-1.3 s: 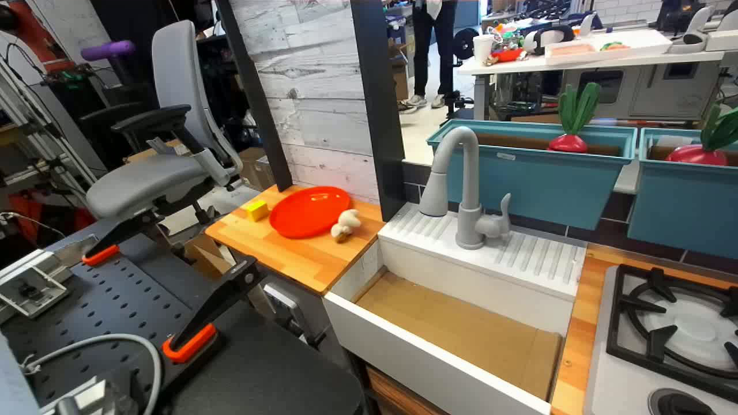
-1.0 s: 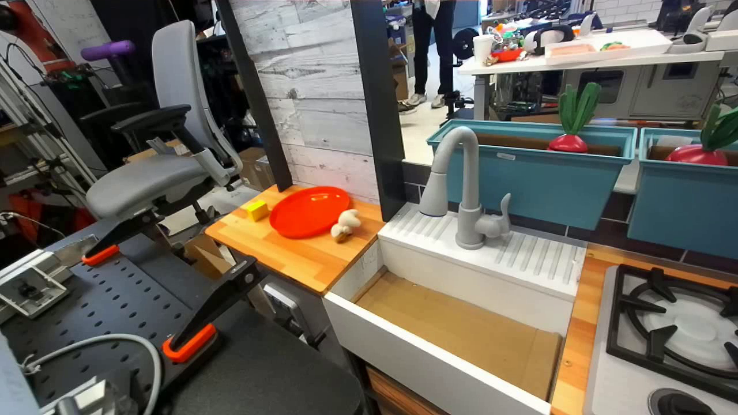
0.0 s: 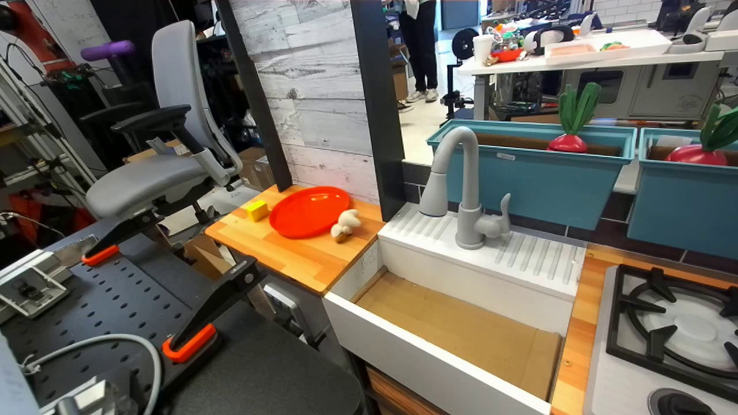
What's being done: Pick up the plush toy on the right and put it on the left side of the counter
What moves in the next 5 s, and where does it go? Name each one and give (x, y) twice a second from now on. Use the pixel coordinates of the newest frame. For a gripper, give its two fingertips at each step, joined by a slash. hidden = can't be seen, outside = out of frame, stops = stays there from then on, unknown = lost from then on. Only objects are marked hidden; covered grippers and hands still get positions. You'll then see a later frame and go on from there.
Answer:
gripper: outside outside outside/(187, 6) (275, 37)/(209, 42) (297, 84)/(240, 87) (326, 180)/(277, 176) (355, 226)/(312, 213) (365, 224)/(327, 211) (369, 221)/(333, 208) (366, 226)/(345, 218) (370, 229)/(344, 218)

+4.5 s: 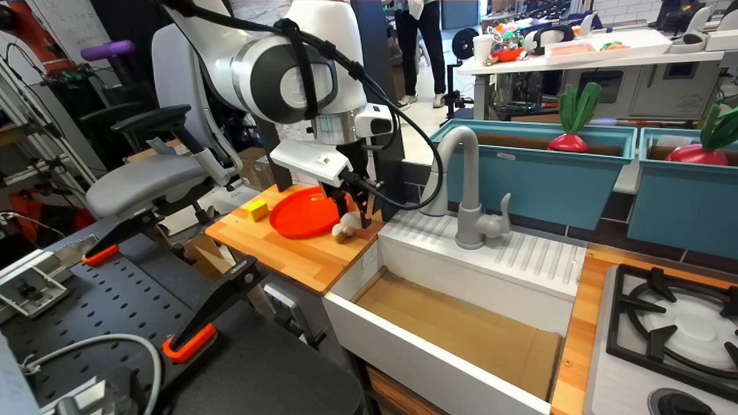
small beige plush toy: (346, 226) (354, 224) (360, 222) (364, 221) (349, 214) (312, 192) (286, 178) (275, 179) (264, 181) (264, 185) (269, 189)
gripper: (366, 226)/(344, 217) (371, 229)/(343, 217) (363, 226)/(355, 223) (362, 224)/(360, 223) (349, 217)/(346, 216) (312, 194)/(309, 194) (268, 170)/(265, 171) (248, 169)/(245, 170) (257, 178)/(255, 178) (265, 186)/(262, 187) (278, 186)/(264, 187)

